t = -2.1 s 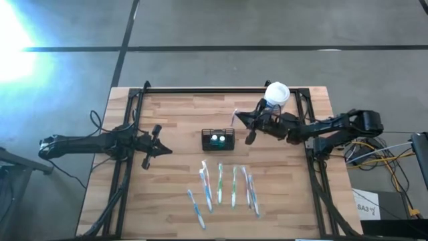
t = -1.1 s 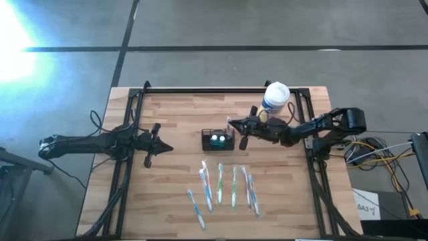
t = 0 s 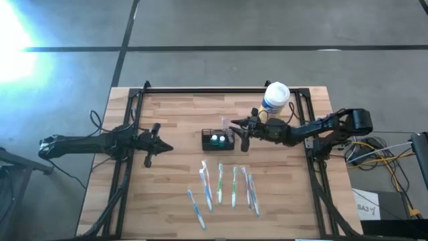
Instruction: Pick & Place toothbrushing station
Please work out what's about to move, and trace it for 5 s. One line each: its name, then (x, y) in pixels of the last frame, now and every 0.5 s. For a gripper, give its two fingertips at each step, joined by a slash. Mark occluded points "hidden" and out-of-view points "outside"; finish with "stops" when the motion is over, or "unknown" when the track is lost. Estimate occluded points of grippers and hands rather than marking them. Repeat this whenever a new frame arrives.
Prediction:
blue toothbrush: (197, 209) (197, 209) (197, 209) (197, 209) (197, 209) (197, 209) (197, 209) (198, 207) (190, 198) (188, 182) (211, 151)
robot's left gripper: (173, 149)/(173, 149) (173, 149)/(173, 149) (171, 157)/(170, 158) (173, 166)/(173, 166) (175, 161)/(175, 162) (173, 161)/(173, 162) (169, 163)/(169, 164) (169, 163)/(169, 163) (168, 161)/(168, 162) (167, 158)/(167, 159) (175, 146)/(175, 146)
robot's right gripper: (229, 127)/(231, 122) (240, 130)/(242, 124) (245, 151)/(246, 148) (239, 157)/(239, 157) (216, 175)/(216, 175) (194, 190)/(194, 189) (186, 195)/(190, 188) (188, 193)/(190, 189) (179, 186)/(179, 186) (181, 176)/(181, 176) (208, 146)/(208, 146)

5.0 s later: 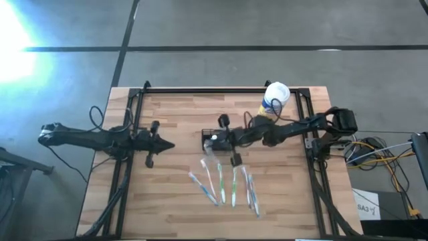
blue toothbrush: (211, 151) (213, 144) (213, 144) (213, 144) (212, 144) (204, 144) (194, 140) (198, 134) (202, 128) (204, 129) (205, 130)
robot's left gripper: (175, 146)/(175, 146) (192, 135)/(192, 138) (204, 131)/(205, 143) (210, 134)/(210, 147) (210, 139)/(210, 143) (204, 142)/(204, 143) (181, 135)/(181, 136) (192, 123)/(192, 124) (200, 121)/(200, 121) (206, 125)/(207, 126) (207, 126)/(208, 127)
robot's right gripper: (208, 146)/(208, 146) (212, 140)/(212, 140) (211, 140)/(211, 140) (211, 139)/(211, 139) (210, 139)/(210, 139) (215, 139)/(214, 136) (247, 132)/(247, 130) (262, 136)/(262, 136) stops

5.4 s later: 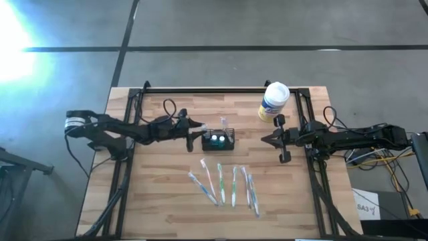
robot's left gripper: (206, 123)/(207, 129) (197, 114)/(200, 126) (172, 116)/(173, 120) (173, 134)/(173, 134) (165, 135)/(165, 135) (166, 138)/(166, 139) (166, 138)/(166, 139) (166, 139)/(166, 140) stops
robot's right gripper: (261, 139)/(261, 139) (261, 140)/(261, 140) (260, 141)/(260, 141) (260, 136)/(260, 136) (260, 134)/(260, 134) (257, 142)/(257, 142) (264, 165)/(264, 165) (257, 181)/(261, 178) (252, 191)/(258, 185) (252, 193)/(258, 187) (254, 195)/(259, 189)

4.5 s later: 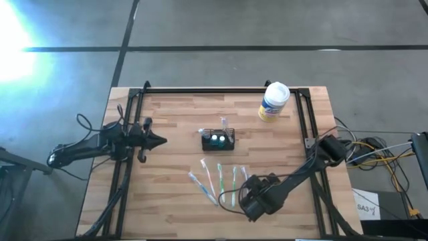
blue toothbrush: (253, 195) (253, 195) (250, 194) (250, 189) (236, 175) (223, 160) (214, 149) (211, 143) (207, 140) (202, 139) (201, 138)
robot's left gripper: (166, 141)/(166, 141) (168, 142)/(168, 143) (168, 142)/(168, 143) (168, 142)/(168, 143) (167, 140)/(167, 141) (167, 140)/(167, 141) (166, 136)/(165, 138) (170, 130)/(169, 138) (181, 130)/(179, 139) (192, 132)/(190, 141) (196, 130)/(195, 139)
robot's right gripper: (252, 193)/(258, 187) (254, 195)/(259, 189) (258, 192)/(258, 192) (251, 179)/(251, 179) (220, 165)/(220, 165) (212, 155)/(212, 155) (215, 153)/(215, 153) (211, 145)/(211, 145) (207, 140)/(207, 140) (202, 139)/(202, 139) (201, 138)/(201, 138)

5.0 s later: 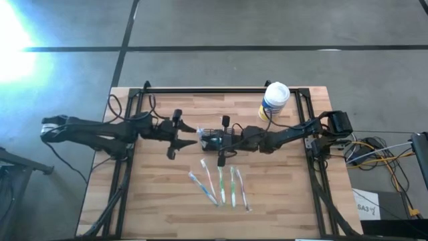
blue toothbrush: (201, 138) (201, 137) (201, 138) (189, 138) (171, 138) (165, 138) (167, 139) (168, 138) (175, 142) (188, 139) (200, 136)
robot's left gripper: (196, 130)/(195, 139) (200, 128)/(199, 137) (200, 133)/(200, 134) (188, 131)/(188, 131) (167, 134)/(167, 135) (160, 135)/(160, 135) (163, 135)/(163, 136) (164, 139)/(164, 140) (175, 140)/(175, 141) (193, 134)/(193, 135) (204, 131)/(204, 132)
robot's right gripper: (201, 138)/(201, 138) (201, 138)/(201, 138) (202, 139)/(202, 139) (212, 143)/(212, 143) (235, 152)/(235, 152) (253, 149)/(253, 149) (255, 149)/(255, 149) (254, 146)/(254, 146) stops

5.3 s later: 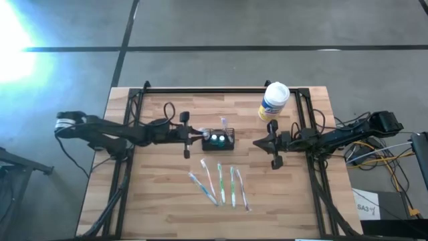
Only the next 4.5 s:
blue toothbrush: (208, 135) (209, 131) (208, 129) (204, 126) (193, 123) (202, 129) (208, 130) stops
robot's left gripper: (207, 132)/(207, 133) (208, 128)/(208, 129) (209, 127)/(209, 128) (199, 119)/(199, 120) (189, 119)/(189, 120) (199, 124)/(199, 125) (206, 127)/(206, 128) (208, 130)/(208, 131) (207, 127)/(208, 132) (206, 125)/(207, 136)

